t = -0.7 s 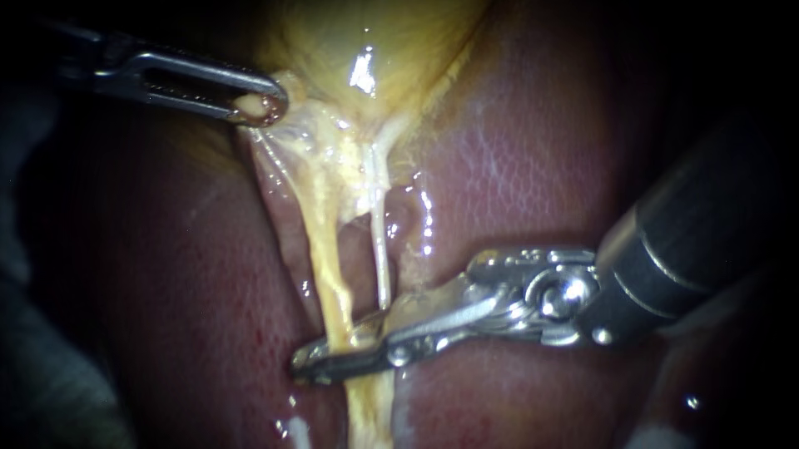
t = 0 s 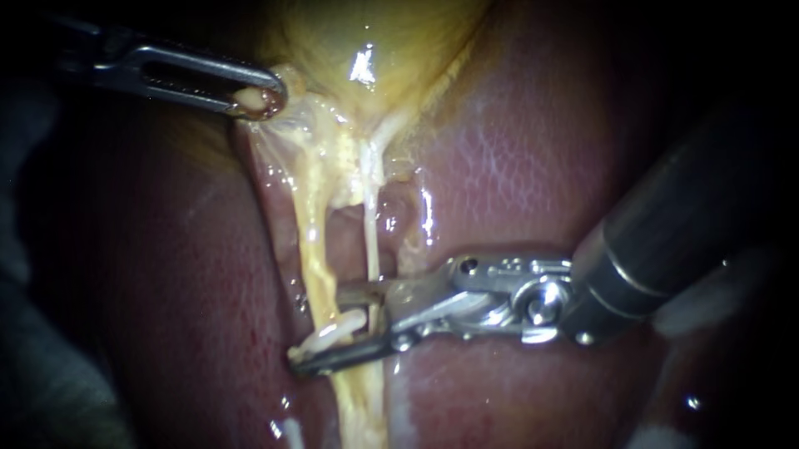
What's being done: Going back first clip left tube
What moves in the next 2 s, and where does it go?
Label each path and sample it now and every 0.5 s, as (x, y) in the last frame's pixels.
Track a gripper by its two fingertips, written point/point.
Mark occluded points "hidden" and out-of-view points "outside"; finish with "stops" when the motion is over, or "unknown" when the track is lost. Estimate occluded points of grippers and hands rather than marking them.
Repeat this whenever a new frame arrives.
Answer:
right gripper: (311, 299)/(295, 367) (336, 294)/(330, 367) (345, 300)/(352, 376) (396, 267)/(406, 347) (476, 211)/(479, 296)

